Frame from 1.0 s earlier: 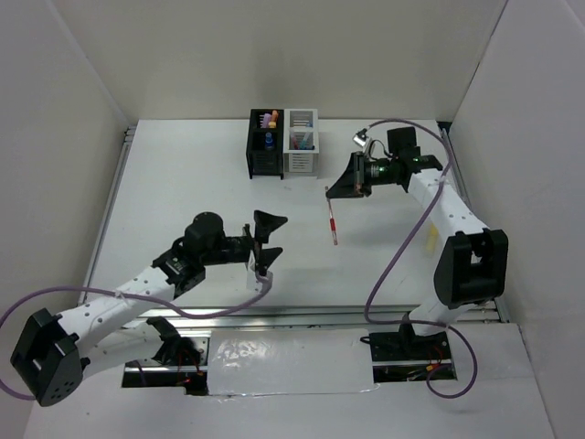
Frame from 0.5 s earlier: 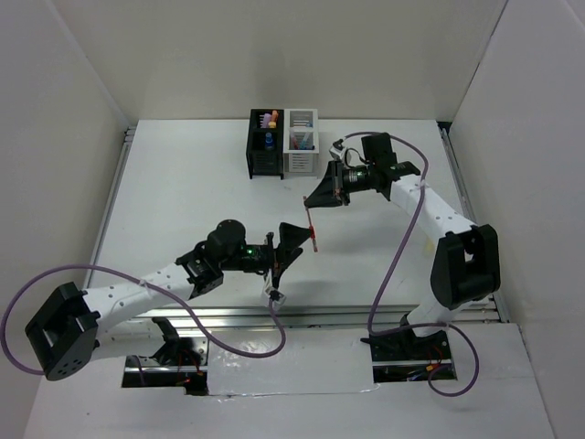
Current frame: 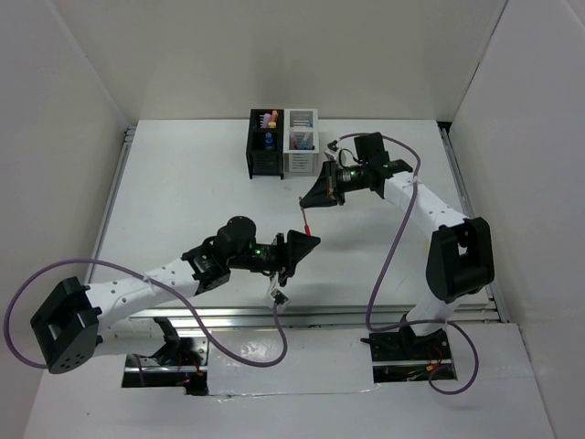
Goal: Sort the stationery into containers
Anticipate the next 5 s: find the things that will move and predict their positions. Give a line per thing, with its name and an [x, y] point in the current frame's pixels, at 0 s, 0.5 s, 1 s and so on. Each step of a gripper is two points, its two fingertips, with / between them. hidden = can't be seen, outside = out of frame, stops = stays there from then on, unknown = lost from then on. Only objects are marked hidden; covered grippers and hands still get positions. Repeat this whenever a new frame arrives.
red pen: [305, 224] [305, 225] [292, 109] [290, 102] [302, 122] [303, 134] [296, 145] stops
robot's left gripper: [320, 241]/[315, 248] [318, 247]/[317, 247] [323, 111]/[323, 112] [297, 85]/[297, 85] [302, 96]/[302, 96] [299, 103]/[310, 109] [295, 98]/[311, 109] [285, 87]/[303, 104] [289, 105]/[306, 123] stops
robot's right gripper: [301, 204]/[301, 204] [300, 193]/[308, 203] [396, 144]/[408, 152] [424, 180]/[438, 189] [433, 190]/[449, 199] [439, 201]/[458, 208] [422, 217]/[443, 221] [420, 239]/[444, 244] [422, 242]/[443, 248] [422, 235]/[441, 240] [424, 221]/[439, 224]

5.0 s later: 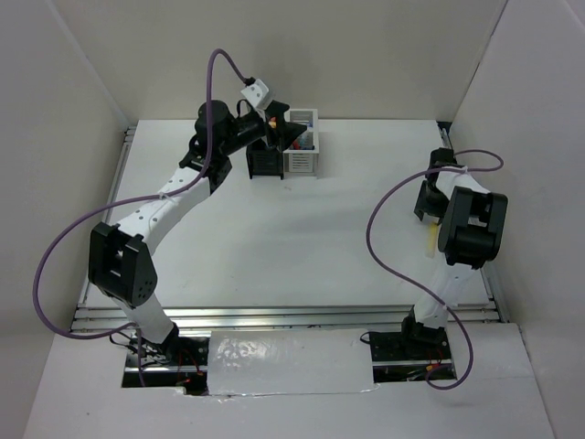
yellow highlighter: [432, 240] [432, 240] [432, 240] [429, 238] [409, 221] [351, 149] [293, 86] [271, 97] [264, 109] [262, 122] [261, 129]
robot's left gripper: [289, 107]/[306, 126] [283, 109]/[301, 128] [283, 108]/[300, 127] [278, 113]/[296, 134] [249, 116]/[271, 137] [210, 129]/[235, 144] [182, 141]/[208, 148] [176, 146]/[200, 151] [174, 148]/[198, 152] [173, 151]/[196, 155] [155, 147]/[183, 147]
robot's right gripper: [424, 220]/[439, 224] [420, 221]/[438, 225] [425, 228]/[439, 230] [427, 225]/[432, 225] [409, 206]/[414, 207] [346, 128]/[352, 127] [291, 65]/[296, 65] [274, 79]/[279, 79] [266, 95]/[270, 95] [253, 103]/[274, 100] [284, 68]/[315, 64]

